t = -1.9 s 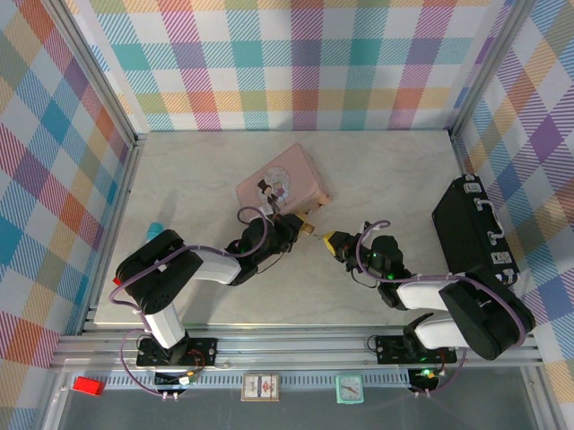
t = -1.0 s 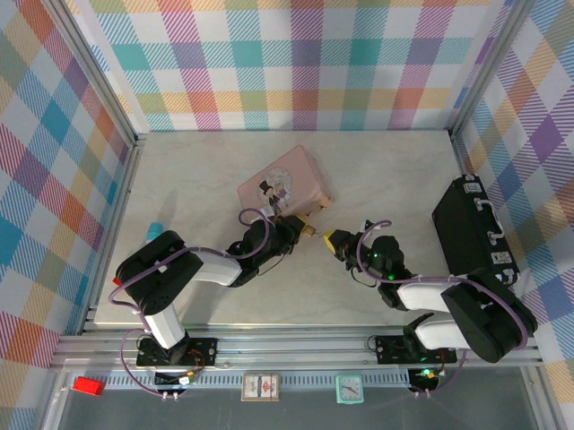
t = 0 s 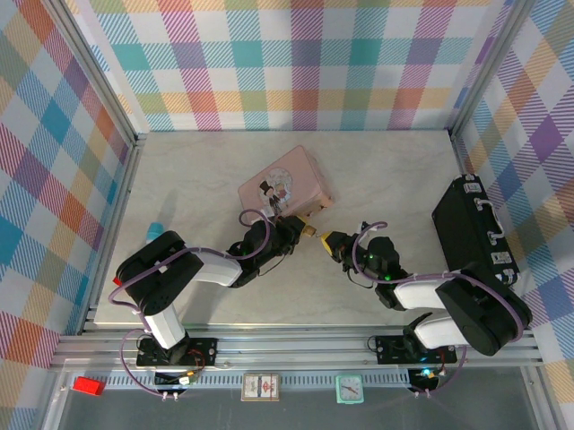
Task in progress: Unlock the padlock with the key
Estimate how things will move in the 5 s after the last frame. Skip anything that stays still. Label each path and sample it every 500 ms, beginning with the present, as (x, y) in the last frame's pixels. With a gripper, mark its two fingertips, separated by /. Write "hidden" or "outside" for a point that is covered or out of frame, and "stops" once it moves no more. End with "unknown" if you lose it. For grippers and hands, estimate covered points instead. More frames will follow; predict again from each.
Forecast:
pink tin box: (286, 190) (288, 192) (290, 194) (292, 195) (293, 196) (292, 199) (286, 201) stops
brass padlock: (307, 229) (308, 231) (309, 232) (309, 234) (309, 235) (304, 240) (296, 238) stops
small metal key: (319, 236) (319, 238) (319, 239) (318, 240) (318, 242) (313, 249) (304, 246) (301, 245) stops
robot's left gripper: (306, 223)/(306, 222) (306, 223)/(306, 222) (304, 225)/(305, 224) (308, 228)/(309, 227) (310, 228)/(310, 227) (304, 234)/(305, 233) (294, 231)/(295, 230) stops
robot's right gripper: (322, 236)/(322, 236) (318, 234)/(318, 234) (316, 235)/(316, 236) (320, 235)/(321, 237) (319, 235)/(320, 237) (317, 229)/(327, 229) (300, 260)/(308, 249) (300, 251)/(306, 243) (301, 249)/(305, 244) (299, 250)/(304, 243) (299, 249)/(300, 247)

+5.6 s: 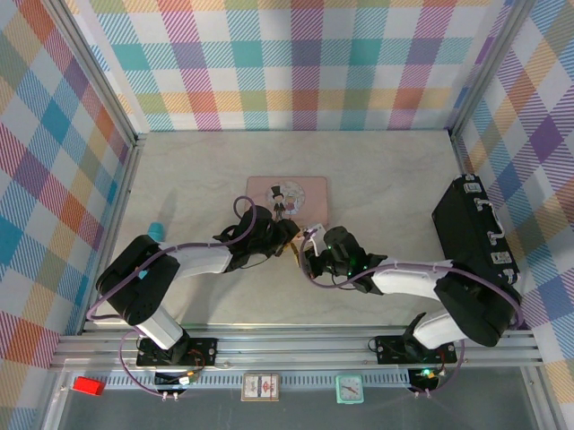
pink tin box: (287, 207) (288, 206) (287, 200) (284, 190) (284, 189) (283, 189) (283, 189) (283, 188) (283, 187) stops
brass padlock: (292, 243) (294, 242) (299, 236) (309, 222) (309, 218) (309, 217) (309, 217) (308, 217) (306, 218) (304, 216) (307, 210)
small metal key: (297, 254) (299, 254) (304, 248) (315, 233) (317, 228) (316, 228) (315, 230) (313, 231) (309, 231) (301, 227) (302, 220)
robot's left gripper: (291, 240)/(299, 231) (276, 238)/(287, 228) (238, 230)/(256, 223) (239, 228)/(257, 221) (241, 224)/(260, 216) (245, 219)/(262, 211) (246, 214)/(262, 205) (251, 209)/(266, 201) (252, 208)/(266, 200) (256, 208)/(269, 199) (261, 207)/(274, 199)
robot's right gripper: (297, 256)/(297, 256) (297, 260)/(298, 260) (306, 248)/(306, 249) (308, 235)/(314, 236) (310, 217)/(318, 218) (306, 214)/(314, 213) (305, 216)/(311, 215) (304, 218)/(306, 218) (304, 215)/(304, 215) (303, 210)/(303, 211) (306, 204)/(307, 205)

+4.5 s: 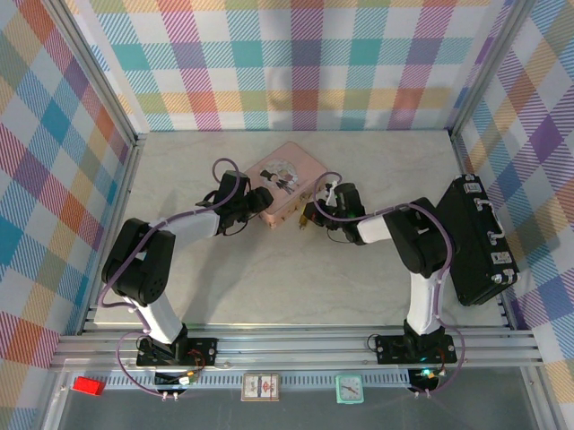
brass padlock: (304, 216) (307, 210) (313, 207) (331, 215) (349, 224) (364, 231) (366, 237) (369, 243) stops
small metal key: (301, 227) (302, 220) (306, 216) (326, 225) (345, 234) (361, 242) (365, 248) (368, 253) (370, 258) (364, 259) (363, 259)
robot's left gripper: (256, 208)/(269, 199) (261, 207)/(274, 199) (260, 207)/(273, 199) (255, 213)/(270, 205) (220, 225)/(240, 217) (200, 229)/(224, 223) (192, 235)/(217, 229) (191, 237)/(220, 232) (192, 237)/(220, 232) (192, 238)/(221, 233) (184, 212)/(216, 204)
robot's right gripper: (303, 210)/(303, 210) (306, 204)/(307, 205) (314, 197)/(314, 197) (330, 190)/(331, 190) (353, 213)/(353, 213) (366, 226)/(366, 227) (372, 236)/(373, 236) (372, 243)/(373, 243) (369, 242)/(371, 242) (366, 237)/(374, 237) (361, 191)/(382, 190)

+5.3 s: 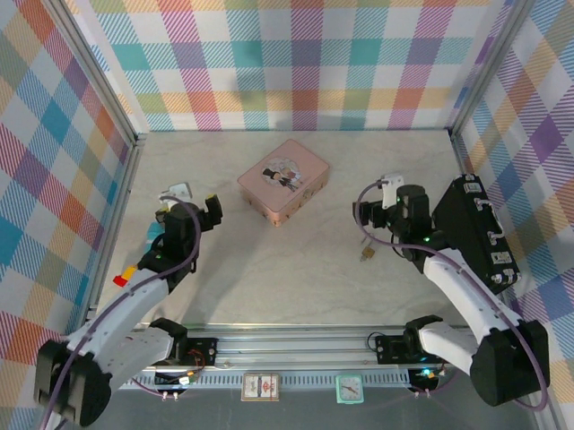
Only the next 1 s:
robot's left gripper: (173, 207)/(207, 198) (178, 215)/(210, 214) (179, 213)/(210, 210)
robot's right gripper: (359, 202)/(389, 196) (366, 216)/(397, 207) (367, 212)/(396, 204)

